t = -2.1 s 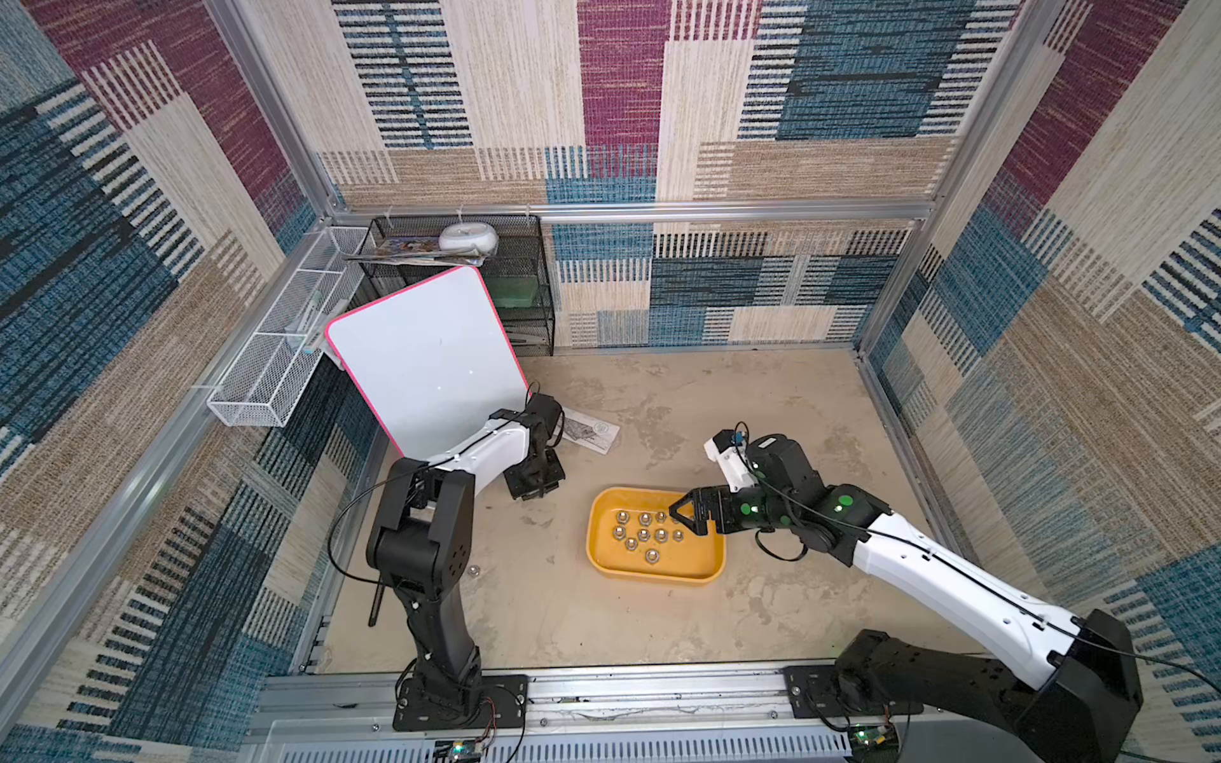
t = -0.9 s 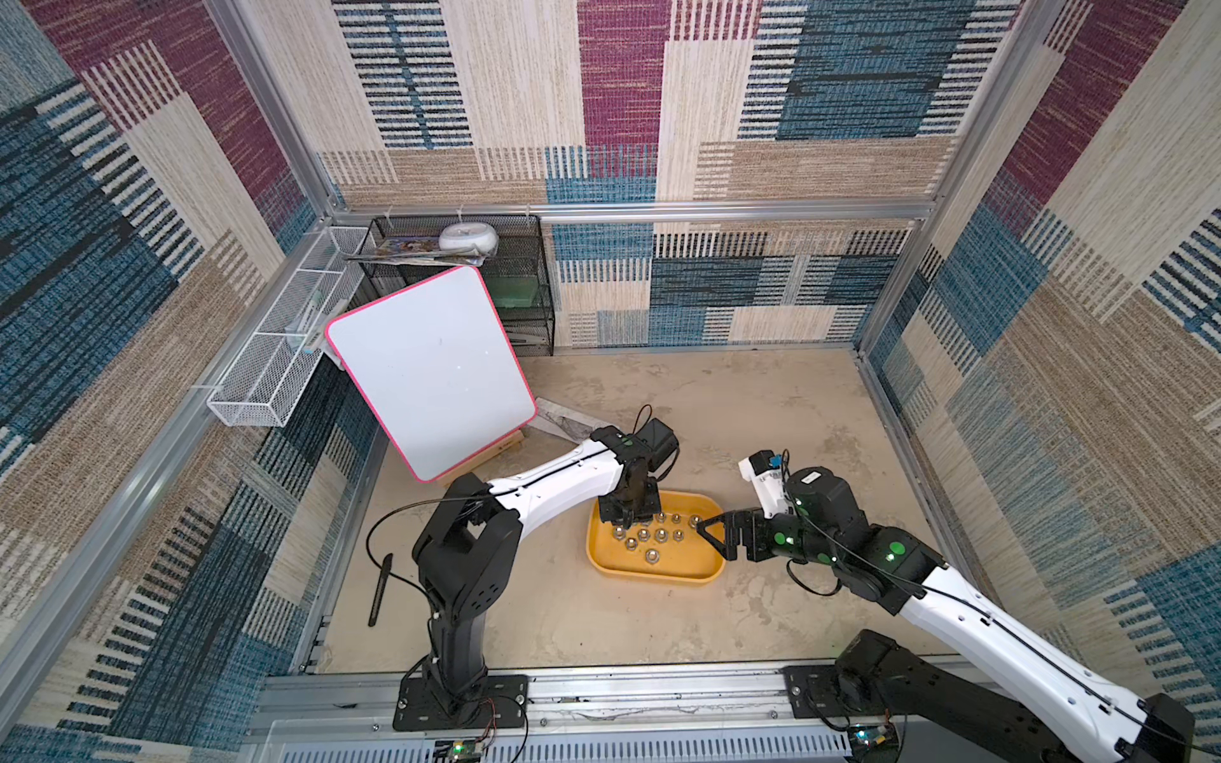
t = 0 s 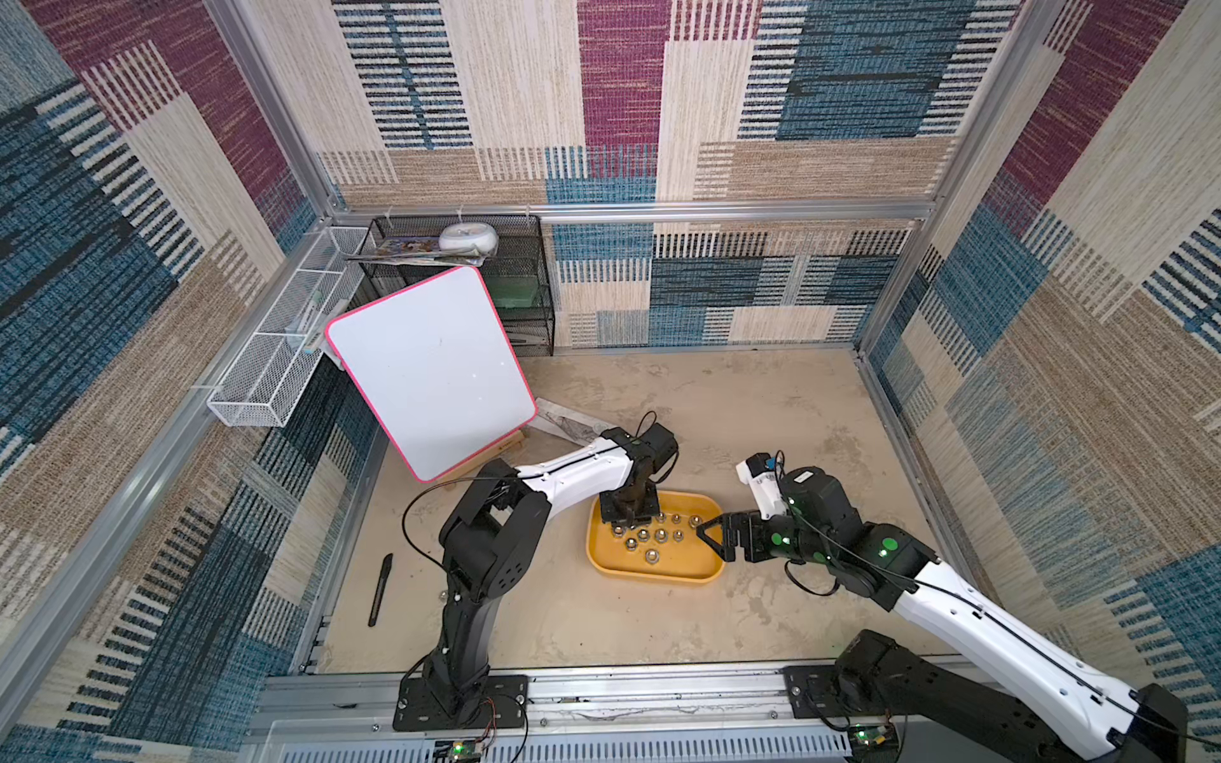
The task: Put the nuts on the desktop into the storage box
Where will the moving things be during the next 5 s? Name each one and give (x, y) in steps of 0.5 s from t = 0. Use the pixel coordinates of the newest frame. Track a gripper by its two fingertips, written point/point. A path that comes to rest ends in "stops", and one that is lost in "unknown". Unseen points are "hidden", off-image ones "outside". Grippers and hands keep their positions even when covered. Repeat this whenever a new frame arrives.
robot's left gripper: (625, 525)/(638, 523) (623, 525)/(643, 522) (606, 502)/(630, 496) (550, 516)/(575, 505) (504, 549)/(531, 531) (465, 581)/(490, 560) (464, 582)/(487, 563) (473, 575)/(484, 566) (476, 553)/(485, 545) (555, 507)/(565, 501) (636, 502)/(646, 499)
robot's right gripper: (698, 531)/(736, 525) (695, 528)/(733, 522) (691, 528)/(729, 520) (686, 524)/(723, 512) (665, 515)/(699, 498) (645, 512)/(675, 489) (641, 509)/(671, 487) (641, 510)/(671, 488) (646, 513)/(678, 491) (668, 516)/(704, 495) (696, 518)/(737, 506)

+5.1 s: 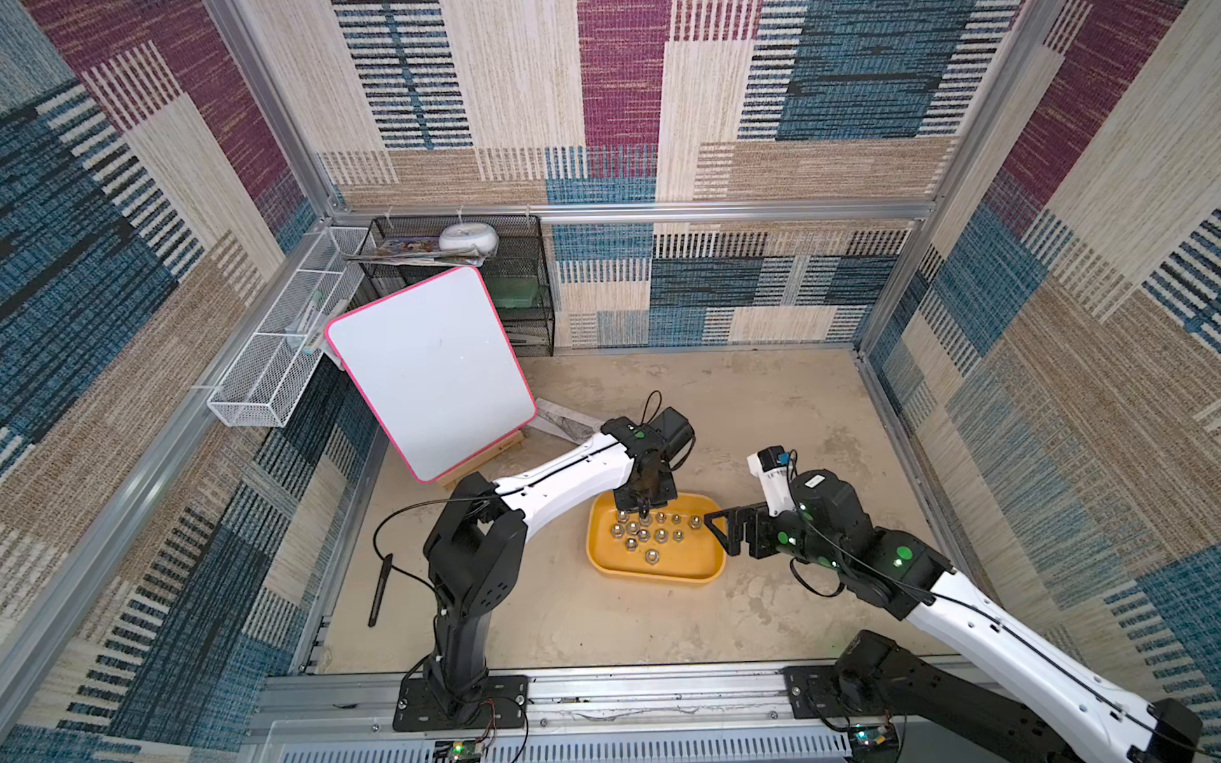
robot's left gripper: (645, 505)/(656, 503) (675, 523)/(686, 522) (689, 540)/(700, 540) (682, 524)/(705, 522) (592, 500)/(615, 492) (494, 528)/(518, 512) (450, 556)/(470, 538) stops
robot's right gripper: (705, 519)/(746, 510) (729, 533)/(770, 535) (730, 536)/(772, 539) (726, 538)/(767, 538) (683, 523)/(721, 514) (641, 508)/(673, 489) (625, 506)/(656, 483) (621, 504)/(652, 479) stops

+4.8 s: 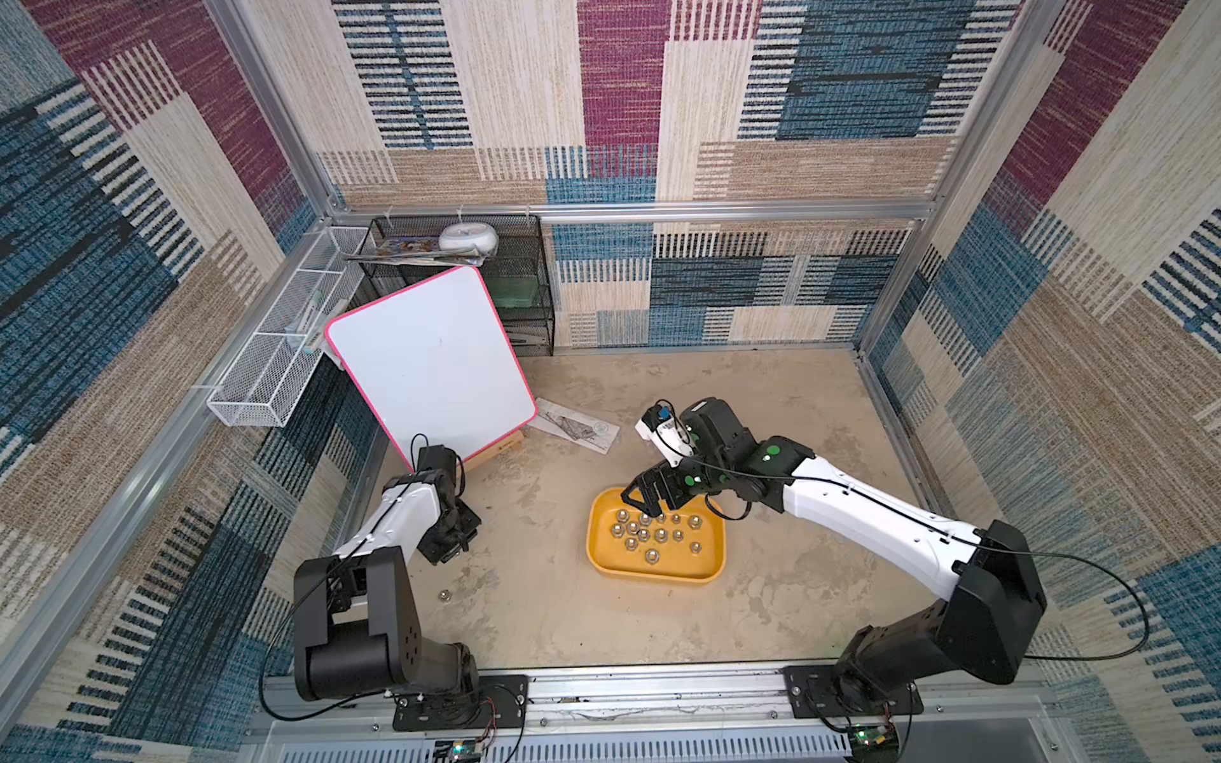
robot's left gripper: (451, 554)/(463, 543) (448, 559)/(466, 543) (453, 558)/(466, 547) (455, 557)/(466, 548) (460, 544)/(467, 537) (521, 517)/(530, 511) (617, 527)/(628, 524) (649, 550)/(659, 548) (645, 556)/(664, 553) (645, 539)/(666, 536) (591, 501)/(632, 489)
robot's right gripper: (623, 497)/(657, 475) (625, 499)/(660, 479) (629, 502)/(665, 480) (631, 502)/(666, 481) (633, 503)/(668, 482) (653, 504)/(692, 485) (689, 505)/(731, 493) (717, 522)/(760, 519) (718, 526)/(762, 524) (713, 520)/(757, 517) (705, 508)/(750, 503)

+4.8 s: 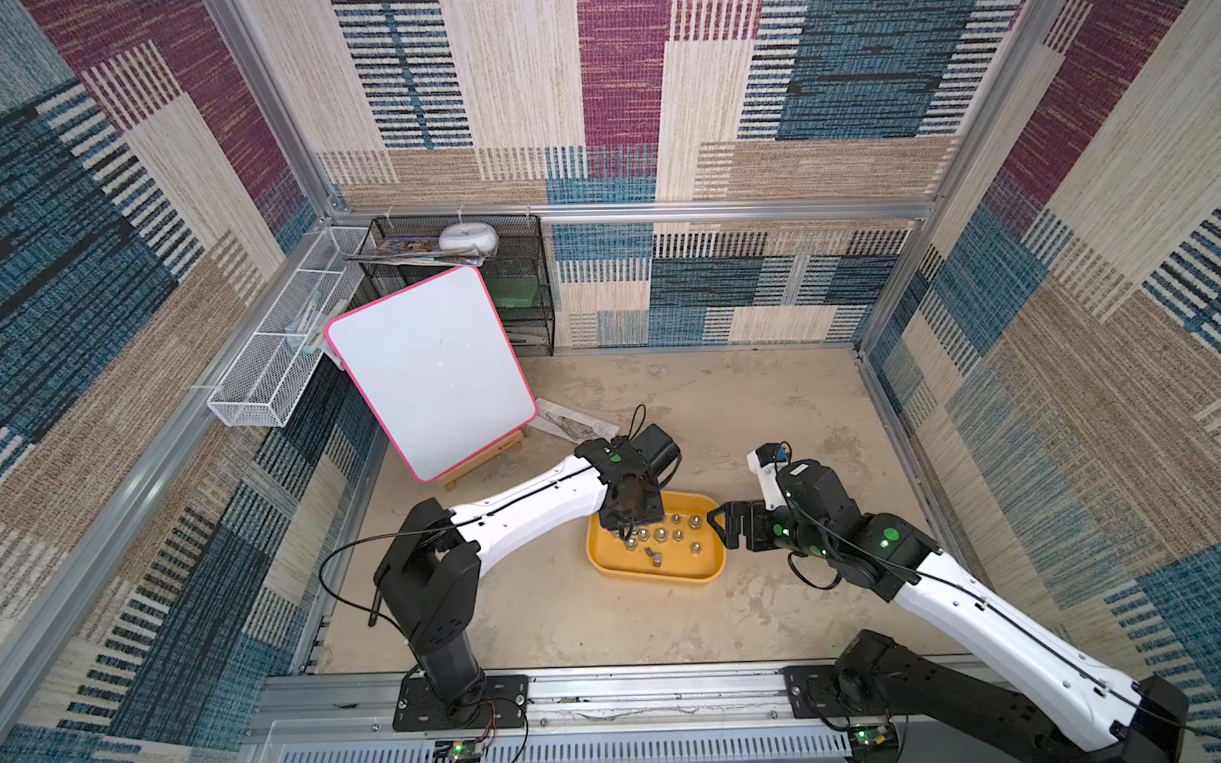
robot's left gripper: (625, 518)/(652, 513) (521, 487)/(570, 464) (444, 486)/(495, 460) (445, 483)/(496, 469) (440, 480)/(491, 465) (438, 529)/(488, 501) (429, 589)/(464, 555) (430, 601)/(455, 575) (437, 595)/(453, 578) (438, 607)/(452, 591) (443, 597)/(450, 589)
robot's right gripper: (709, 516)/(754, 512) (704, 483)/(751, 479) (735, 448)/(785, 452) (753, 442)/(804, 448) (784, 440)/(836, 446) (755, 426)/(803, 428) (713, 450)/(746, 438) stops

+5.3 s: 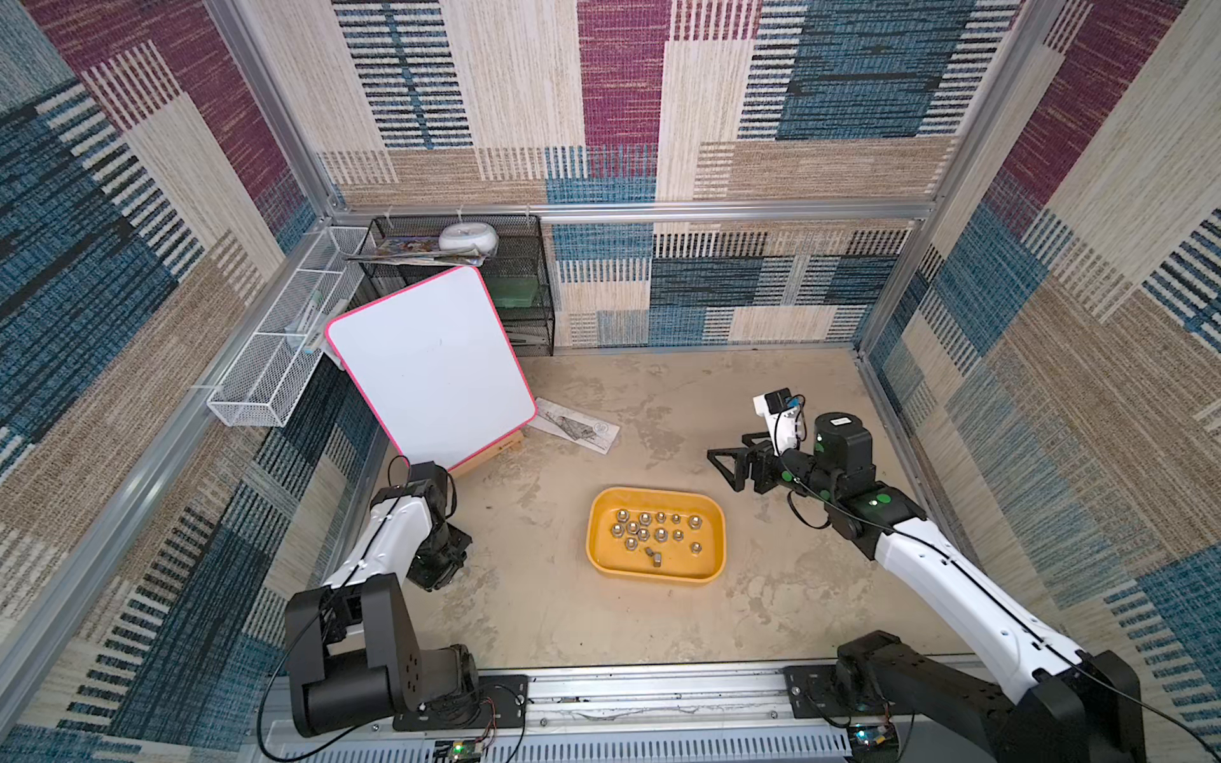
robot's left gripper: (444, 583)/(451, 574) (486, 535)/(494, 528) (577, 521)/(587, 517) (602, 544)/(613, 541) (601, 548)/(625, 543) (564, 504)/(610, 492) (465, 499)/(516, 475) (422, 511)/(473, 488) (413, 508)/(463, 490) (445, 471)/(494, 462) (460, 464)/(508, 460)
robot's right gripper: (708, 452)/(742, 438) (713, 458)/(746, 444) (724, 468)/(759, 454) (738, 470)/(776, 459) (739, 472)/(777, 462) (750, 461)/(794, 460) (771, 448)/(823, 453) (793, 453)/(846, 459) (802, 454)/(854, 462) (799, 449)/(849, 453) (797, 447)/(846, 450)

